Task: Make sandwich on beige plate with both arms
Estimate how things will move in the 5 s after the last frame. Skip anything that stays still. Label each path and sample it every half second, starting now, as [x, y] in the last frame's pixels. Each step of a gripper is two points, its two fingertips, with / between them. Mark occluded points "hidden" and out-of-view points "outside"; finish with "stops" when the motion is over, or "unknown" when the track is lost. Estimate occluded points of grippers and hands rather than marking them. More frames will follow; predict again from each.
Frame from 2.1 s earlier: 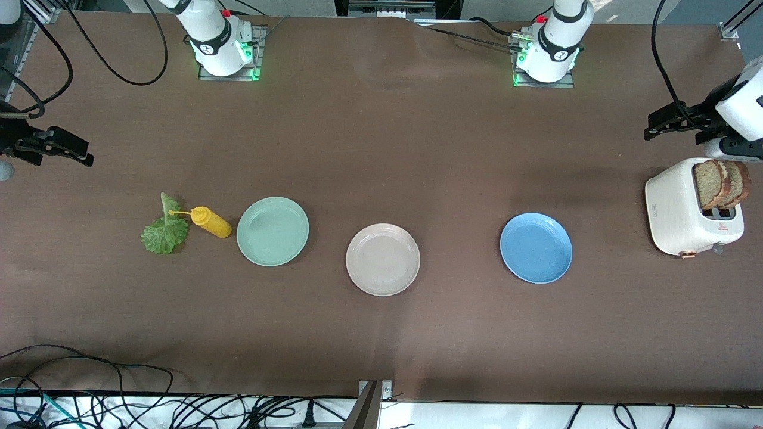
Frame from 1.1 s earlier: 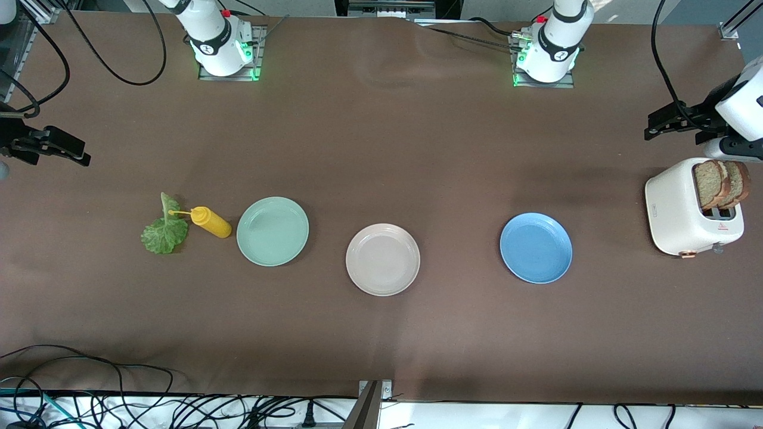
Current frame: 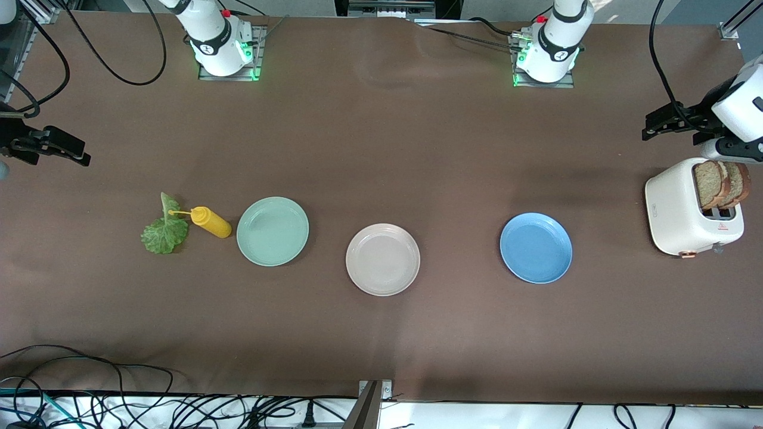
bread slice: [707, 187] [707, 187] [707, 187] [707, 187] [707, 187] [707, 187] [709, 185] [713, 181] [710, 169] [655, 181] [577, 212]
robot's left gripper: [645, 135]/[692, 140] [657, 137]/[703, 141] [713, 148]/[755, 152] [706, 161]/[744, 166] [705, 167]/[740, 172] [700, 172]/[732, 177] [708, 174]/[719, 176] [719, 170]/[723, 171] [733, 150]/[735, 151] [676, 165]/[678, 166] [594, 198]/[596, 199]

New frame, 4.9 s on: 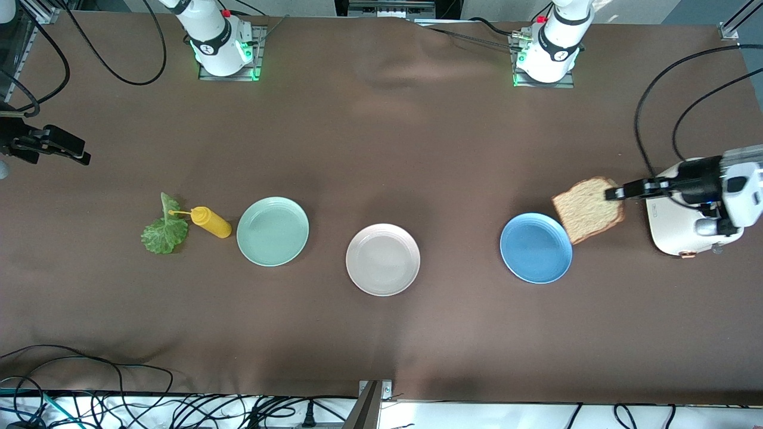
bread slice: [588, 210] [511, 228] [438, 238] [398, 244] [378, 250] [376, 260] [378, 260] [384, 261] [390, 263] stops
robot's left gripper: [607, 195]/[608, 195] [523, 214]/[525, 214] [448, 225]/[450, 224] [406, 232]/[408, 231] [382, 237]/[384, 236] [382, 249]/[384, 248] [379, 256]/[393, 247] [402, 271]/[418, 257] [429, 270]/[448, 256] [490, 251]/[517, 241] [559, 218]/[591, 208]
robot's right gripper: [38, 159]/[86, 160] [30, 157]/[77, 160] [30, 158]/[78, 160] [28, 157]/[75, 160] [28, 157]/[76, 160] [28, 157]/[76, 160] [31, 158]/[78, 161] [43, 165]/[88, 168] [60, 182]/[102, 185] [91, 214]/[128, 218] [129, 209]/[161, 211]

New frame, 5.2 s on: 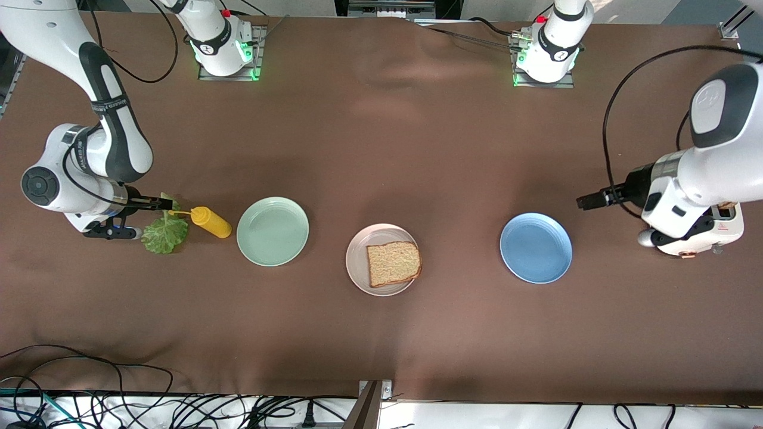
green lettuce leaf: [165, 229] [157, 233] [149, 237] [157, 241] [182, 243] [299, 237] [351, 265] [379, 270] [390, 267] stops
robot's left gripper: [579, 202]/[614, 192] [606, 179]/[648, 172] [634, 159]/[678, 153] [632, 152]/[676, 147] stops
robot's right gripper: [137, 205]/[167, 207] [153, 206]/[171, 204] [149, 210]/[150, 209] [100, 207]/[102, 207] [177, 206]/[179, 206] [296, 201]/[298, 201] [352, 236]/[353, 236] [389, 242]/[391, 242] [387, 238]/[402, 238] [355, 221]/[389, 220] [278, 217]/[317, 211]

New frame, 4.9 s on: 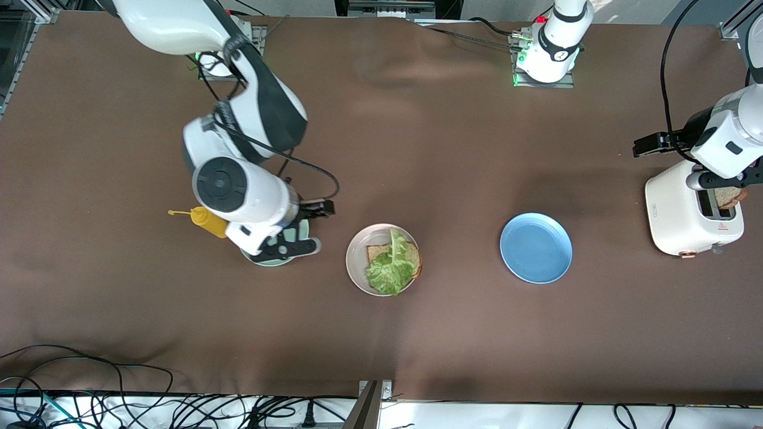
robot's right gripper: [287, 221]/[325, 214] [239, 213]/[280, 207] [196, 202]/[239, 190] [125, 202]/[158, 175] [107, 213]/[122, 179] [156, 230]/[159, 199] [186, 235]/[187, 204] [204, 231]/[202, 199] [211, 234]/[211, 202] [220, 229]/[220, 206] [222, 222]/[221, 215]

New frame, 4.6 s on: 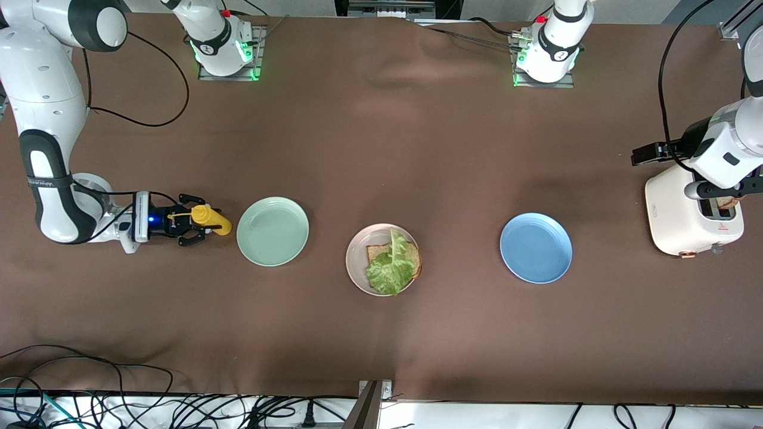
yellow mustard bottle: [210, 219] [207, 221] [213, 224] [250, 230] [287, 234] [286, 238] [290, 240] [295, 242] [284, 238] [264, 230] [244, 223]
robot's right gripper: [221, 226]/[221, 210] [221, 222]/[220, 216] [219, 220]/[219, 216] [250, 226]/[251, 221] [281, 234]/[283, 229] [302, 245]/[303, 240] [324, 252]/[323, 246] [319, 249]/[319, 246] [290, 243]/[291, 240] [275, 232]/[275, 230] [253, 221]/[253, 219]

